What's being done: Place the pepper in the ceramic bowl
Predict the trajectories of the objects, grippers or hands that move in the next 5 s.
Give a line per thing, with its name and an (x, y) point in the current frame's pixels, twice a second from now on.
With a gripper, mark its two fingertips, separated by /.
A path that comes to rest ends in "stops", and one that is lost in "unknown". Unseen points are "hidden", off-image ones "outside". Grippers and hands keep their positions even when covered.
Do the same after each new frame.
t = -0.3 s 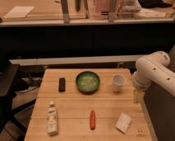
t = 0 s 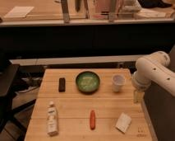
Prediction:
robot's right gripper: (135, 102)/(130, 82) (135, 102)/(130, 82) (135, 102)/(130, 82) (135, 102)/(130, 82) (128, 104)/(121, 84) (125, 105)/(116, 86) (121, 107)/(109, 89) (117, 110)/(104, 93) (114, 112)/(100, 96) (112, 116)/(97, 101) (111, 120)/(96, 105)

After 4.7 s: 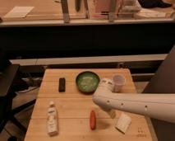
robot's right gripper: (112, 117)/(97, 102) (111, 121)/(96, 106) (110, 122)/(95, 108) (109, 123)/(94, 109) (108, 123)/(92, 110) (103, 118)/(93, 110) (100, 111)/(97, 109) (98, 107)/(97, 107) (99, 108)/(96, 105) (98, 106)/(96, 105) (98, 106)/(96, 104)

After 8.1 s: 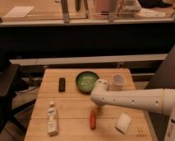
robot's right gripper: (99, 105)/(97, 104) (98, 105)/(97, 104) (98, 104)/(96, 104) (97, 104)/(96, 103) (96, 102)/(94, 102) (95, 100)/(93, 99) (94, 96)/(92, 95) (92, 93)/(90, 93) (93, 94)/(86, 91) (95, 95)/(84, 91) (97, 97)/(80, 92)

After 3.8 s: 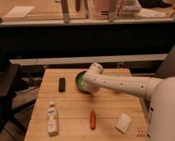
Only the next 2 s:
robot's right gripper: (93, 93)/(88, 92) (95, 95)/(84, 91) (97, 96)/(80, 91) (97, 101)/(80, 97) (100, 110)/(82, 105)

